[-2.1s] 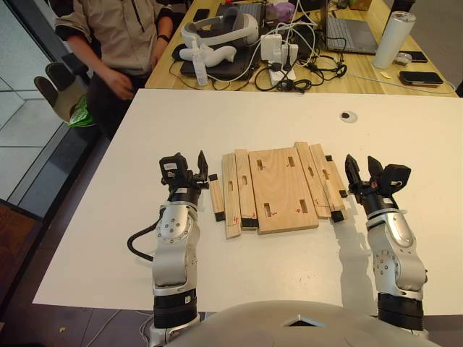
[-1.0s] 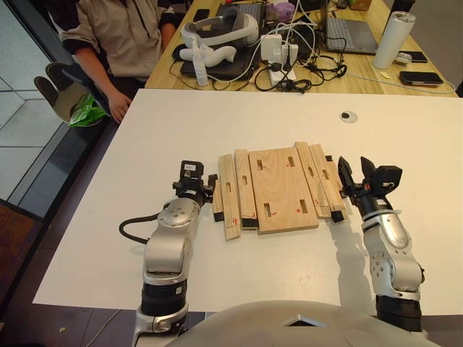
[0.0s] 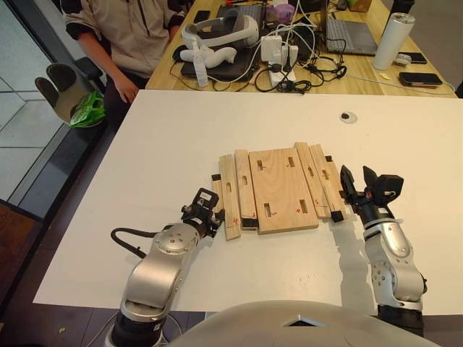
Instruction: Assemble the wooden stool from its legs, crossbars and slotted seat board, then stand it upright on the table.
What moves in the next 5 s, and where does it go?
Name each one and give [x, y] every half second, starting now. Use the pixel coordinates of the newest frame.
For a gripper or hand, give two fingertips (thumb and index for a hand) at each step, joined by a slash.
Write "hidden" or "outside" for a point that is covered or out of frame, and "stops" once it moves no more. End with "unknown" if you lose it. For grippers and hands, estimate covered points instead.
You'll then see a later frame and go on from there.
short wooden crossbar with black ends: [218, 197] [218, 197] [218, 197] [215, 197] [212, 197] [189, 146] [169, 80] [215, 104] [260, 129] [283, 142] [287, 142]
wooden leg marked 4: [229, 197] [229, 197] [237, 198] [242, 199] stops
wooden leg with black end: [328, 182] [328, 182] [333, 181] [336, 180] stops
left gripper: [195, 202]/[223, 210] [191, 195]/[220, 199] [205, 200]/[231, 206] [207, 204]/[231, 209] [201, 207]/[218, 209] [173, 159]/[185, 163] [149, 89]/[160, 96] [200, 101]/[208, 107] [250, 113]/[256, 119] [276, 120]/[280, 126] [278, 123]/[282, 129]
right gripper: [343, 166]/[364, 166] [344, 166]/[365, 167] [343, 167]/[365, 167] [343, 167]/[365, 168] [344, 168]/[365, 169] [358, 148]/[379, 149] [364, 121]/[383, 119] [327, 132]/[341, 121] [290, 144]/[298, 124] [270, 147]/[279, 126] [275, 140]/[281, 130]
hand on the left: [137, 90]/[132, 103] [148, 80]/[146, 89] [153, 73]/[152, 80] [170, 47]/[172, 50] [193, 19]/[199, 16] [166, 16]/[172, 13] [116, 6]/[124, 2] [110, 6]/[119, 2] [105, 6]/[113, 2] stops
hand on the right: outside outside outside [180, 25]/[182, 31] [195, 7]/[201, 11] [168, 4]/[169, 7] [125, 2]/[119, 2] [113, 2]/[107, 4] [101, 2]/[94, 5] [93, 1]/[85, 4] [101, 2]/[95, 5]

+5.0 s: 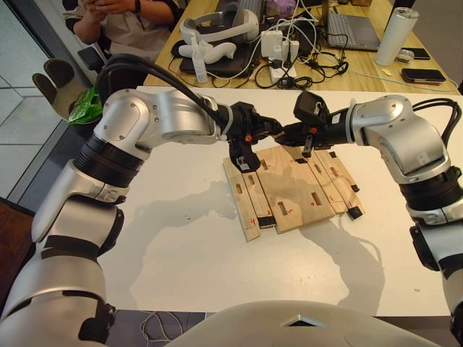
short wooden crossbar with black ends: [287, 142] [289, 150] [325, 137] [346, 143] [338, 157] [339, 160] [342, 159] [345, 159] [348, 158] stops
left gripper: [278, 123]/[282, 129] [255, 85]/[253, 95] [200, 71]/[221, 77] [197, 97]/[226, 99] [193, 102]/[222, 103] [194, 105]/[223, 105] [197, 108]/[226, 108] [200, 110]/[229, 111] [202, 111]/[231, 112] [204, 111]/[233, 112] [205, 116]/[234, 117]
right gripper: [275, 140]/[281, 130] [282, 146]/[287, 137] [323, 131]/[329, 124] [345, 136]/[354, 130] [335, 151]/[344, 144] [336, 154]/[345, 148] [341, 154]/[350, 148] [346, 154]/[354, 148] [358, 117]/[371, 113] [373, 71]/[392, 69] [376, 48]/[396, 47]

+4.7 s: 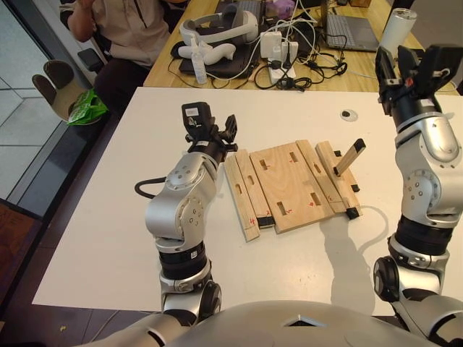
short wooden crossbar with black ends: [350, 157] [350, 157] [346, 157] [345, 157] [347, 156] [349, 155] [354, 155] [365, 162] [374, 167] [377, 165] [379, 112]
wooden leg with black end: [338, 179] [338, 179] [337, 178] [336, 178] [336, 177] [337, 177] [338, 177] [345, 174] [350, 172] [350, 169] [347, 128]
short wooden crossbar with black ends: [347, 171] [347, 171] [347, 171] [347, 171] [347, 171] [347, 171] [348, 171] [353, 170] [357, 169] stops
left gripper: [205, 114]/[234, 114] [206, 118]/[234, 118] [207, 117]/[236, 118] [208, 118]/[236, 118] [208, 117]/[236, 117] [208, 116]/[236, 116] [207, 116]/[235, 116] [206, 116]/[234, 116] [204, 116]/[233, 116] [207, 120]/[234, 120] [221, 112]/[245, 108]
right gripper: [380, 47]/[400, 46] [374, 49]/[394, 49] [348, 82]/[364, 82] [351, 57]/[368, 56] [343, 59]/[361, 58] [335, 80]/[352, 78] [345, 131]/[361, 128] [350, 160]/[367, 157] [351, 175]/[370, 172] [352, 185]/[366, 182] [352, 152]/[364, 147]
hand on the left: outside outside outside [80, 25]/[66, 26] [76, 26]/[60, 28] [72, 27]/[54, 30] outside [100, 64]/[82, 63] stops

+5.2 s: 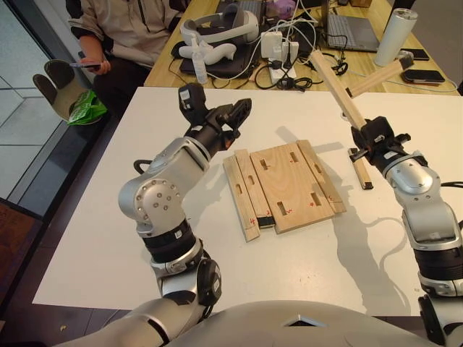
short wooden crossbar with black ends: [378, 77] [327, 77] [289, 82] [285, 82] [286, 79] [290, 82] [297, 88] [293, 88] [283, 103] [273, 117] [267, 126]
wooden leg with black end: [345, 101] [301, 114] [271, 121] [267, 122] [266, 118] [264, 116] [265, 114] [261, 112] [250, 120] [238, 128] [231, 133]
left gripper: [229, 106]/[250, 99] [243, 103]/[260, 96] [246, 103]/[261, 96] [239, 100]/[252, 94] [235, 97]/[246, 91] [234, 95]/[245, 89] [236, 90]/[247, 84] [232, 88]/[243, 82] [224, 99]/[235, 93] [217, 109]/[228, 104] [212, 116]/[224, 111]
right gripper: [353, 128]/[364, 121] [321, 136]/[328, 124] [295, 142]/[299, 126] [294, 143]/[297, 125] [294, 141]/[298, 122] [289, 141]/[294, 123] [279, 149]/[292, 124] [273, 157]/[297, 125] [279, 164]/[306, 141] [286, 171]/[315, 157] [285, 185]/[313, 171]

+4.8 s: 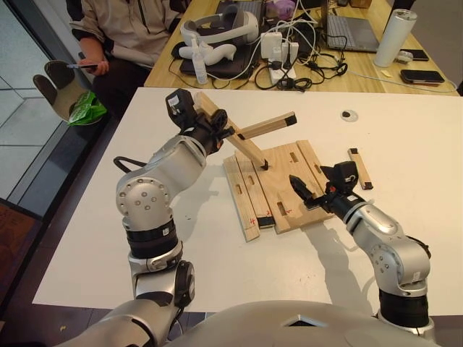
short wooden crossbar with black ends: [267, 126] [266, 127] [271, 129] [278, 132] [286, 134] [296, 137] [308, 139] stops
wooden leg marked 4: [242, 199] [240, 199] [237, 200] [233, 200] [229, 200] [227, 200] [227, 201] [226, 201] [226, 201] [224, 200] [218, 200]
wooden leg with black end: [254, 189] [252, 190] [250, 191] [247, 191] [244, 192] stops
slotted wooden seat board: [290, 187] [289, 189] [288, 191] [286, 195] [284, 198] [286, 200] [290, 202] [291, 202] [291, 202] [289, 200] [286, 198]
plain slotted wooden leg: [320, 177] [320, 177] [320, 177] [320, 177] [320, 178] [323, 179] [329, 181] stops
wooden leg with black end: [231, 132] [231, 134] [236, 134] [244, 133] [252, 133] [263, 130] [276, 126] [279, 125] stops
left gripper: [212, 116]/[224, 111] [213, 116]/[225, 112] [219, 114]/[231, 110] [229, 111]/[241, 108] [239, 107]/[251, 105] [253, 104]/[264, 103] [269, 102]/[280, 102] [272, 101]/[284, 102] stops
right gripper: [290, 175]/[320, 166] [277, 201]/[302, 178] [270, 212]/[291, 182] [267, 215]/[286, 183] [264, 217]/[280, 183] [265, 217]/[279, 182] [267, 215]/[280, 180] [268, 214]/[281, 179] [268, 214]/[280, 179] [272, 209]/[293, 186] [273, 203]/[297, 188]

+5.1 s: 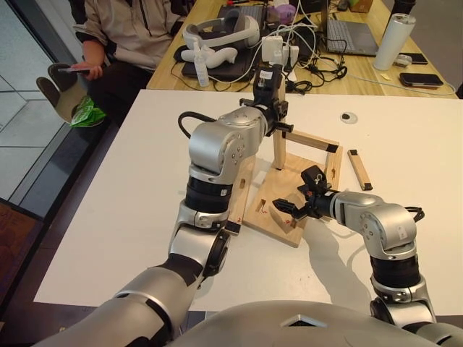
short wooden crossbar with black ends: [310, 141] [313, 140] [309, 137] [304, 135] [302, 134] [300, 134] [276, 127] [282, 126] [287, 126] stops
slotted wooden seat board: [286, 198] [284, 196] [282, 195] [281, 195] [280, 194] [281, 196] [281, 188] [278, 189] [276, 189] stops
wooden leg with black end: [279, 121] [285, 119] [279, 119] [273, 118] [269, 118] [267, 120] [243, 126] [249, 122] [255, 117] stops
left gripper: [274, 102]/[287, 103] [280, 99]/[292, 100] [263, 111]/[286, 116] [249, 76]/[272, 81] [223, 43]/[250, 49] [205, 34]/[235, 37] [195, 12]/[223, 12] outside outside outside [257, 35]/[280, 38]
right gripper: [273, 202]/[297, 188] [272, 206]/[295, 188] [271, 206]/[294, 187] [272, 210]/[294, 188] [275, 214]/[294, 189] [284, 235]/[292, 198] [307, 218]/[307, 180] [293, 219]/[299, 184] [279, 219]/[292, 188] [271, 220]/[287, 191] [270, 221]/[285, 192]
hand on the left: [90, 70]/[72, 69] [74, 68]/[58, 69] [72, 67]/[53, 66] [74, 63]/[55, 61] [72, 64]/[54, 62] [80, 63]/[64, 63] [88, 64]/[70, 64] [84, 66]/[66, 64] [81, 67]/[62, 64] [79, 68]/[59, 64] [80, 72]/[61, 67]

